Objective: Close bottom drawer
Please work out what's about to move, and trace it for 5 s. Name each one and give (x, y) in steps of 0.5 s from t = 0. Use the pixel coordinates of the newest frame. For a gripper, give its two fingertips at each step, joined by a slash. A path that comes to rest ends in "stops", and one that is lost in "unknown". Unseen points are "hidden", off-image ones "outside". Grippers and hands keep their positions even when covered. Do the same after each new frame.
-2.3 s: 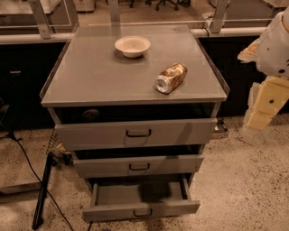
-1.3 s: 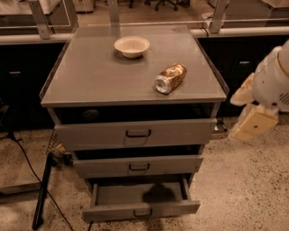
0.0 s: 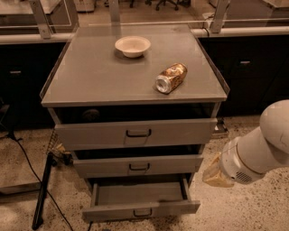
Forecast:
robot gripper with yellow fingers: (204, 175)/(203, 180) (196, 191)/(196, 196) (188, 207)/(188, 212) (182, 219)/(182, 224) (180, 224)/(180, 228) (178, 226)/(178, 229) (176, 225)/(175, 229) (173, 223)/(172, 227) (169, 221)/(169, 224) (166, 217)/(166, 221) (164, 213)/(163, 216)

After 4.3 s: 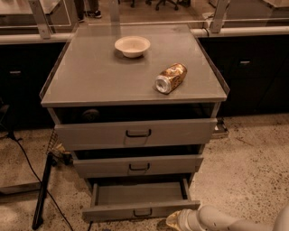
gray drawer with black handle: (141, 199) (141, 198) (141, 197) (141, 195) (140, 191) (140, 188) (140, 186) stops
robot gripper with yellow fingers: (167, 219)/(167, 222) (165, 214)/(164, 218) (162, 210)/(161, 213) (159, 205)/(158, 209) (158, 201)/(157, 204) (157, 196)/(156, 200) (156, 193)/(155, 196) (155, 192)/(154, 195) (155, 191)/(154, 194) (160, 202)/(159, 206) (162, 210)/(162, 213)

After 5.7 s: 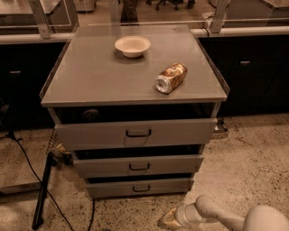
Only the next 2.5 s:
robot gripper with yellow fingers: (164, 218)/(163, 222) (168, 205)/(170, 229) (170, 201)/(172, 229) (175, 201)/(175, 229) (192, 202)/(190, 218) (210, 204)/(210, 208)

